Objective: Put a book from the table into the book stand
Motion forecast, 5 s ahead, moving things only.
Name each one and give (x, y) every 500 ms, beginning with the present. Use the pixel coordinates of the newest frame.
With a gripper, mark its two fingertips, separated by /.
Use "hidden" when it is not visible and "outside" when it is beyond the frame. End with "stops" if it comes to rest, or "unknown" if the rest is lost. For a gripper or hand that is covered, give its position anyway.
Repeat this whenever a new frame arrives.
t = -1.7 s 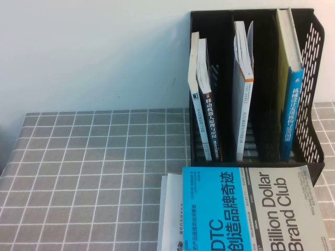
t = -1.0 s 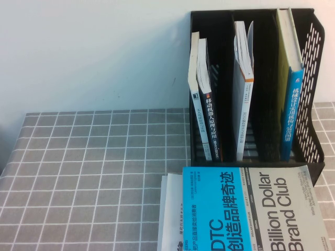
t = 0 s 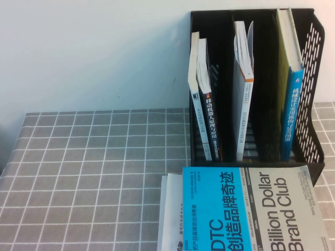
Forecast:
blue and grey DTC book: (251, 214) (251, 214) (251, 214) (251, 214) (250, 214) (225, 212) (210, 210) (204, 210) stops
robot's left gripper: outside outside outside (70, 194)/(70, 194) (99, 197)/(99, 197) (105, 172)/(105, 172) (124, 196)/(132, 188) (129, 198)/(140, 181) (125, 214)/(134, 196) (145, 224)/(155, 205) (155, 222)/(165, 204)
robot's right gripper: outside outside outside outside (331, 226)/(331, 226) (300, 223)/(300, 223) (277, 222)/(277, 222) (274, 222)/(274, 222) stops

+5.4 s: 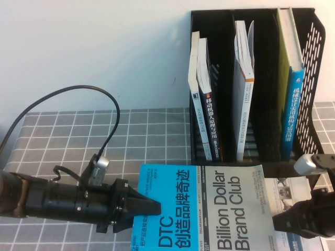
blue and grey DTC book: (203, 210) (185, 204) (199, 169) (217, 91) (227, 30) (209, 39) (218, 29) (215, 32) (222, 52) (229, 72) (234, 85)
white book with orange stripe: (243, 90) (243, 90) (243, 90) (243, 90) (243, 90) (244, 91) (259, 92) (264, 92) (267, 92) (269, 92) (272, 93)
green hardcover with blue spine: (289, 83) (289, 83) (289, 83) (289, 83) (289, 83) (289, 83) (289, 83) (291, 83) (293, 83) (294, 83) (297, 83)
robot's left gripper: (157, 220)/(162, 212) (141, 203)/(144, 198) (157, 158)/(162, 154) (203, 74)/(211, 69) outside outside outside outside (198, 11)/(209, 7) (217, 36)/(228, 33) (224, 56)/(236, 53)
robot's right gripper: (274, 224)/(274, 224) (284, 214)/(284, 214) (329, 163)/(329, 163) outside outside outside outside outside outside outside outside

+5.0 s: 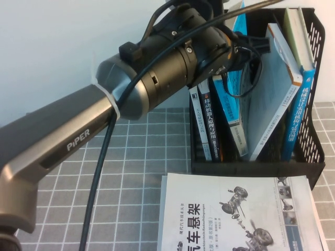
blue and grey DTC book: (234, 85) (259, 100) stops
robot's left gripper: (224, 56)/(236, 53) (225, 25)/(245, 23) (138, 1)/(139, 1) (95, 74)/(96, 74) (92, 124)/(92, 124) (90, 123)/(90, 123) outside outside outside stops

